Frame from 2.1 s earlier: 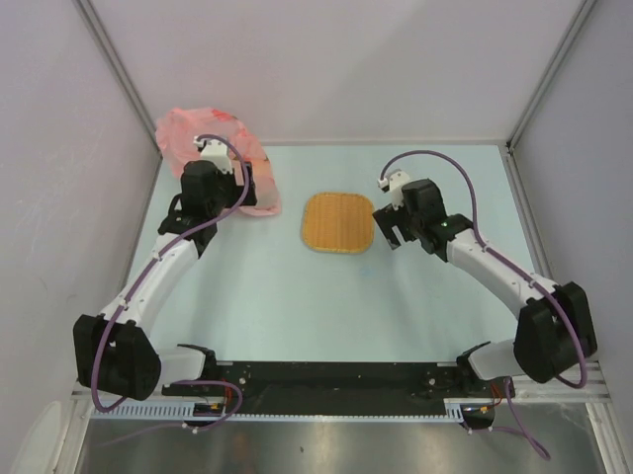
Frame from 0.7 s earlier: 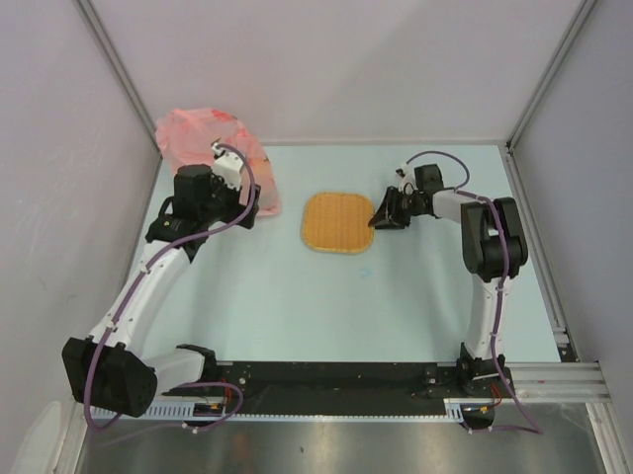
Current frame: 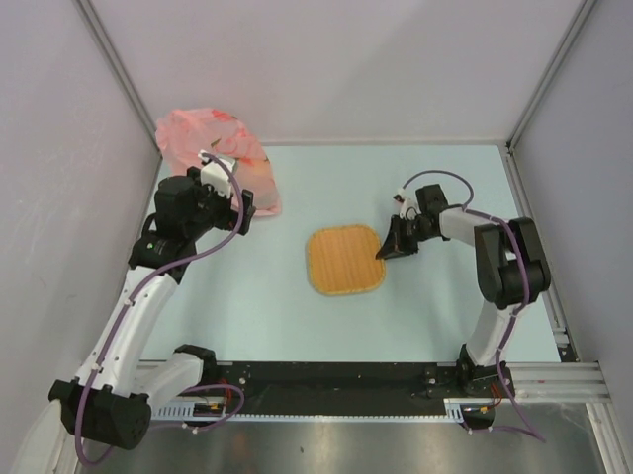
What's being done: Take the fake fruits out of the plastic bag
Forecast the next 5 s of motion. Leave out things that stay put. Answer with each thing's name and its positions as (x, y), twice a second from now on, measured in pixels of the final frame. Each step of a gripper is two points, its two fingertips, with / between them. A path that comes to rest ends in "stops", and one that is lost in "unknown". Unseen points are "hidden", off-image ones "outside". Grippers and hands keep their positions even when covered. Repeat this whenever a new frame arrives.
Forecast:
woven wicker tray: (345, 260) (347, 292) (347, 312) stops
pink plastic bag: (220, 163) (220, 163) (220, 163) (220, 163) (220, 163) (220, 163) (220, 163) (234, 157) (270, 158) (289, 172) (280, 172)
robot's left gripper: (220, 192)/(254, 207) (221, 198)/(254, 213) (223, 196)/(256, 208) (216, 179)/(251, 187) (177, 186)/(206, 167) (156, 143)/(175, 118) (176, 124)/(191, 102) (212, 90)/(213, 88) (368, 167)/(368, 167) (266, 205)/(266, 205) (264, 214)/(264, 214)
robot's right gripper: (379, 258)/(380, 258) (382, 295)/(382, 295) (382, 305)/(384, 305) (376, 285)/(402, 288) (398, 211)/(427, 210) (395, 201)/(423, 198) (383, 208)/(410, 203) (379, 210)/(406, 201) (418, 180)/(449, 176) (381, 154)/(411, 142) (308, 128)/(332, 105)

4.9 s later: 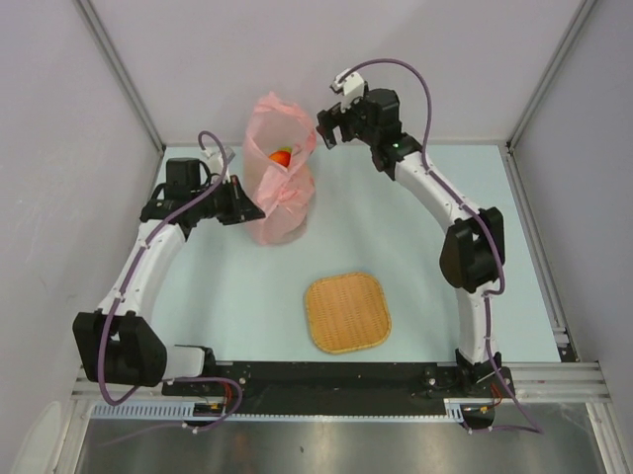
pink plastic bag: (280, 172) (280, 172) (281, 171) (301, 150) (360, 188) (377, 201) (381, 204) (384, 201) (387, 195) stops
yellow pear: hidden hidden hidden (312, 190) (392, 206) (394, 214) hidden hidden (403, 207) (402, 208) hidden
yellow mango: hidden hidden hidden hidden (392, 189) (388, 189) hidden hidden (384, 197) stops
red-orange mango: (280, 159) (280, 159) (281, 160) (296, 174) hidden hidden hidden hidden hidden hidden hidden
robot's left gripper: (264, 215)/(264, 215) (264, 213)/(264, 213) (263, 212)/(263, 212) (277, 68)/(277, 68) (300, 207)/(300, 207) (313, 211)/(313, 211) (322, 196)/(322, 196) (326, 196)/(326, 196) (334, 203)/(334, 203) (341, 206)/(341, 206) (338, 209)/(338, 209)
robot's right gripper: (318, 128)/(344, 109) (277, 129)/(297, 100) (287, 110)/(289, 107) (377, 58)/(377, 58) (431, 166)/(431, 166) (412, 218)/(438, 208) (374, 205)/(375, 205) (378, 208)/(378, 208) (413, 182)/(418, 180) (394, 192)/(409, 188) (394, 211)/(418, 206)

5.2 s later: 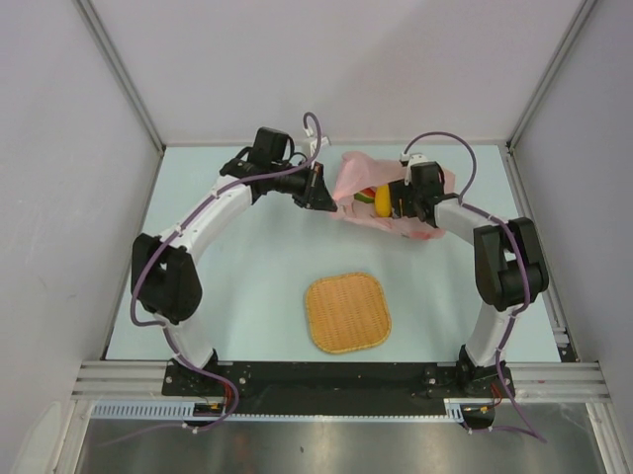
pink plastic bag: (391, 195) (393, 197) (392, 198) (393, 198) (395, 198) (395, 198) (395, 200) (387, 207) (367, 213) (359, 209) (354, 209)
yellow pear: hidden (390, 209) (364, 242) (326, 299) (323, 300) (328, 299) stops
yellow mango: (383, 199) (372, 196) (378, 197) (383, 202) (383, 204) (383, 204) hidden hidden (365, 226) (362, 227) (359, 228)
watermelon slice: (364, 194) (363, 189) (363, 191) (364, 192) (364, 195) (364, 196) (363, 197) (354, 205) (341, 217) hidden hidden
red-orange mango: hidden hidden hidden (403, 207) (403, 207) (403, 207) hidden hidden (385, 232) hidden (377, 235)
green starfruit: hidden hidden hidden (418, 203) (421, 204) (421, 204) hidden hidden (404, 216) (408, 207) hidden
robot's left gripper: (337, 209)/(337, 209) (336, 211)/(336, 211) (335, 210)/(335, 210) (331, 217)/(331, 217) (325, 221)/(325, 221) (325, 223)/(325, 223) (328, 222)/(328, 222) (326, 222)/(326, 222) (313, 238)/(314, 238) (290, 214)/(290, 214) (289, 217)/(289, 217)
robot's right gripper: (396, 210)/(419, 206) (385, 205)/(403, 198) (361, 256)/(373, 237) (331, 305)/(339, 286) (323, 305)/(332, 287) (323, 311)/(337, 282) (368, 216)/(370, 215) (390, 205)/(391, 204) (345, 217)/(349, 213) (333, 221)/(344, 209) (331, 210)/(351, 193)

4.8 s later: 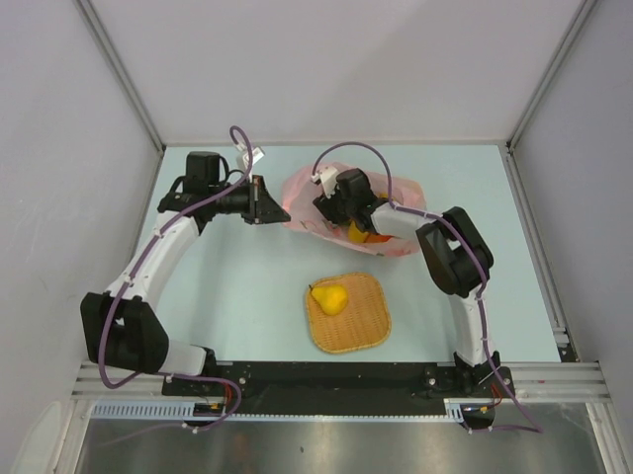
pink plastic bag: (354, 209) (355, 208) (358, 205) (359, 203) (359, 198) (365, 194) (368, 199) stops
yellow mango: (359, 228) (359, 228) (364, 229) (363, 227) (361, 234) (363, 285) (359, 283) (355, 284) (356, 286) stops
robot's left gripper: (290, 217)/(290, 217) (288, 215)/(288, 215) (291, 216)/(291, 216) (295, 218)/(295, 218) (301, 196)/(301, 196) (313, 207)/(313, 207) (308, 214)/(308, 214) (308, 215)/(308, 215) (311, 217)/(311, 217) (315, 216)/(315, 216) (318, 218)/(318, 218)
robot's right gripper: (329, 215)/(344, 200) (342, 207)/(367, 192) (354, 221)/(381, 213) (356, 220)/(375, 214) (342, 226)/(358, 208) (349, 291)/(354, 269) (345, 288)/(349, 267) (341, 291)/(344, 269) (345, 288)/(349, 255) (348, 216)/(359, 200) (367, 238)/(376, 226)

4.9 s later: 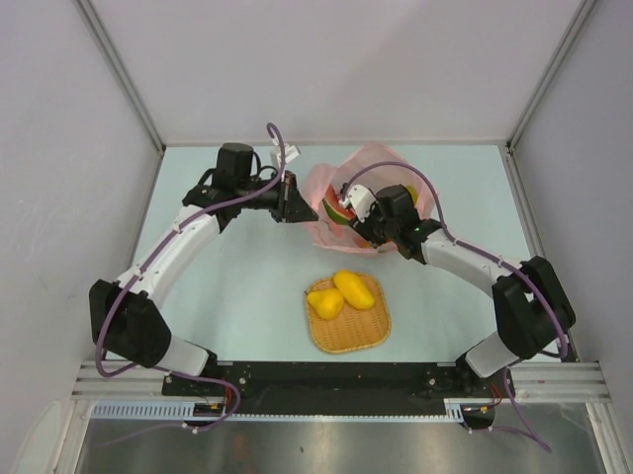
pink plastic bag: (367, 199) (365, 207) (361, 211) (353, 202) (359, 202) stops
yellow pear: (325, 303) (325, 303) (325, 303) (325, 303) (325, 303) (325, 303) (323, 303) (300, 315) (265, 324) (219, 317) (206, 303)
watermelon slice: (338, 206) (335, 206) (332, 206) (331, 203) (340, 208) (345, 213) (361, 292) (356, 309) (351, 318) stops
red-orange mango: (377, 238) (378, 239) (377, 238) (364, 229) (366, 232) hidden (367, 232) stops
green starfruit: (408, 204) (405, 209) (404, 213) hidden hidden (395, 207) stops
robot's left gripper: (318, 217)/(318, 217) (314, 230)/(314, 230) (314, 235)/(314, 235) (313, 233)/(313, 233) (322, 207)/(322, 207) (328, 189)/(328, 189) (328, 190)/(328, 190) (321, 196)/(321, 196) (313, 199)/(322, 203) (230, 241)/(252, 256) (199, 288)/(223, 305)
robot's right gripper: (362, 233)/(370, 221) (356, 225)/(368, 207) (333, 210)/(342, 193) (329, 204)/(330, 202) (341, 207)/(342, 206) (357, 227)/(358, 226) (374, 310)/(374, 309) (375, 331)/(370, 318) (374, 317)/(373, 293) (372, 307)/(377, 283) (370, 307)/(374, 282)

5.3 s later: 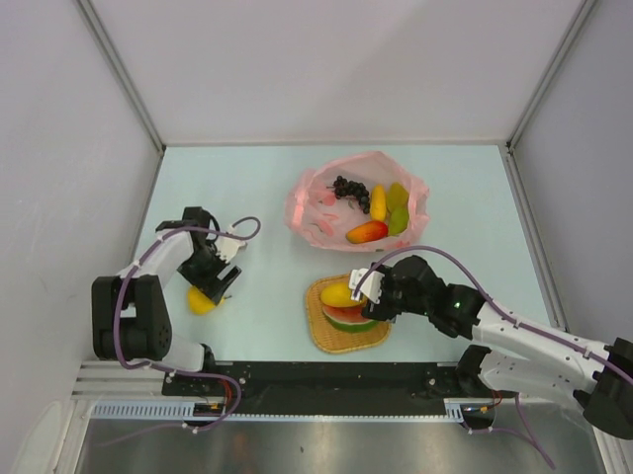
yellow pear: (204, 299) (212, 293) (280, 268) (299, 287) (307, 289) (308, 292) (315, 293) (321, 288) (325, 289) (329, 299) (330, 296)
yellow mango: (344, 294) (344, 294) (344, 294) (345, 295) (350, 297) (353, 299) (355, 300) (360, 302) stops
watermelon slice: (351, 318) (351, 318) (353, 318) (353, 318) (357, 321) (360, 323) (361, 323) (363, 325) (362, 325) (360, 325) (355, 326)
robot's left gripper: (196, 285)/(216, 302) (210, 283)/(219, 293) (274, 264)/(287, 262) (291, 286)/(303, 277) (301, 289)/(312, 279) (298, 291)/(311, 282) (308, 291)/(321, 283) (314, 283)/(327, 275) (319, 286)/(332, 280) (316, 293)/(337, 283) (308, 283)/(328, 272)
robot's right gripper: (369, 305)/(374, 279) (371, 299)/(378, 273) (385, 281)/(399, 258) (387, 274)/(402, 251) (386, 273)/(401, 250) (389, 277)/(404, 254) (394, 284)/(408, 262) (384, 304)/(394, 277) (379, 348)/(375, 319) (374, 350)/(370, 324) (368, 338)/(367, 335)

